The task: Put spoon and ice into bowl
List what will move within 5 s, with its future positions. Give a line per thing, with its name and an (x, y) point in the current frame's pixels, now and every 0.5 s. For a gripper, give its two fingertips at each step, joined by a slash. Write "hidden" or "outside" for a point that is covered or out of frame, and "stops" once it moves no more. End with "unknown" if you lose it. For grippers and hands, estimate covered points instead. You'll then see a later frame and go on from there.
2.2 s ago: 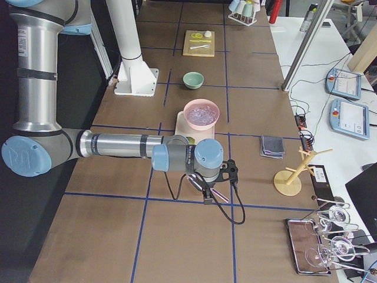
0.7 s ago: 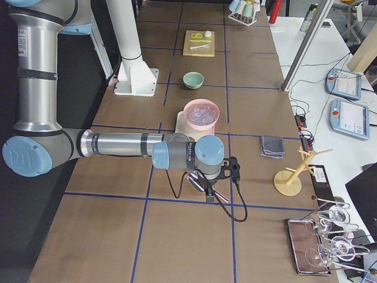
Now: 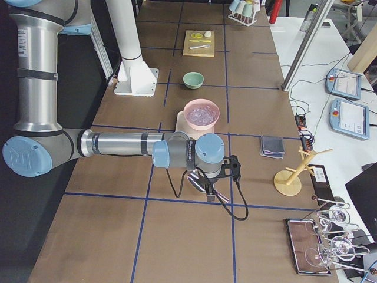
white plastic spoon: (200, 47) (200, 47) (200, 47) (200, 47) (200, 47) (200, 47) (200, 46) (200, 46) (200, 46) (194, 52) (190, 64)
robot's left gripper: (207, 3)/(208, 8) (203, 22)/(204, 27) (201, 34)/(203, 40) (198, 42)/(201, 48) (198, 44)/(200, 49) (198, 46)/(199, 49) (198, 47)/(199, 48) (198, 46)/(198, 47) (198, 45)/(198, 46) (190, 55)/(191, 56) (185, 68)/(186, 69)
robot's right gripper: (208, 174)/(211, 195) (211, 173)/(214, 194) (212, 172)/(213, 194) (213, 171)/(214, 193) (213, 171)/(215, 192) (214, 170)/(215, 191) (214, 170)/(215, 191) (214, 170)/(215, 191) (214, 169)/(215, 191) (214, 168)/(215, 189) (216, 159)/(216, 179)

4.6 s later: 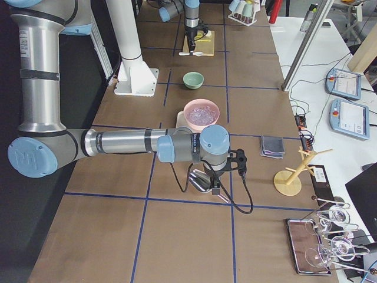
white plastic spoon: (192, 54) (190, 67) (188, 74) (188, 77) stops
robot's left gripper: (188, 58)/(188, 59) (186, 70)/(186, 71) (187, 74)/(187, 76) (188, 73)/(189, 76) (192, 60)/(194, 67) (196, 38)/(197, 46) (203, 21)/(202, 29) (207, 11)/(206, 18) stops
robot's right gripper: (214, 167)/(215, 189) (217, 153)/(217, 174) (215, 129)/(214, 147) (212, 116)/(211, 134) (213, 103)/(211, 119) (210, 98)/(208, 112) (204, 101)/(199, 113) (202, 104)/(197, 116) (203, 108)/(197, 119) stops

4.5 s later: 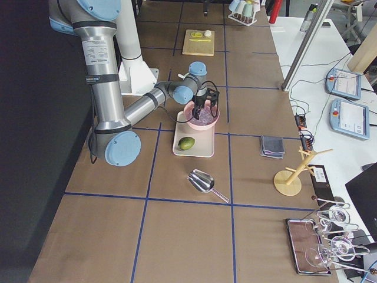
clear ice cube: (195, 117) (195, 117) (195, 117) (195, 114) (198, 102) (198, 91) (195, 80) (195, 80) (194, 82) stops
robot's left gripper: (206, 9)/(205, 16) (206, 9)/(205, 16) (206, 9)/(205, 16) (206, 8)/(205, 16) (205, 8)/(204, 16) (206, 5)/(205, 13) outside/(204, 5) outside outside outside outside
robot's right gripper: (202, 109)/(197, 119) (201, 109)/(196, 119) (199, 110)/(194, 120) (197, 113)/(195, 117) (197, 105)/(196, 108) (197, 85)/(196, 88) (195, 75)/(195, 78) (196, 72)/(196, 74) (195, 70)/(194, 74) (196, 65)/(194, 74) (206, 69)/(205, 79)

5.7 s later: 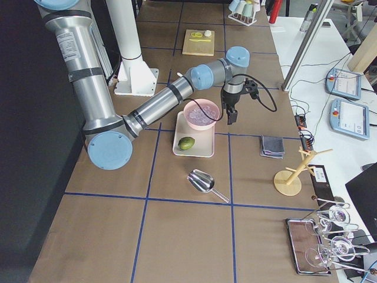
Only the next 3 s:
robot's right gripper: (224, 110)/(229, 124) (221, 148)/(227, 167) (217, 176)/(220, 198) (209, 193)/(211, 215) (211, 188)/(212, 210) stops

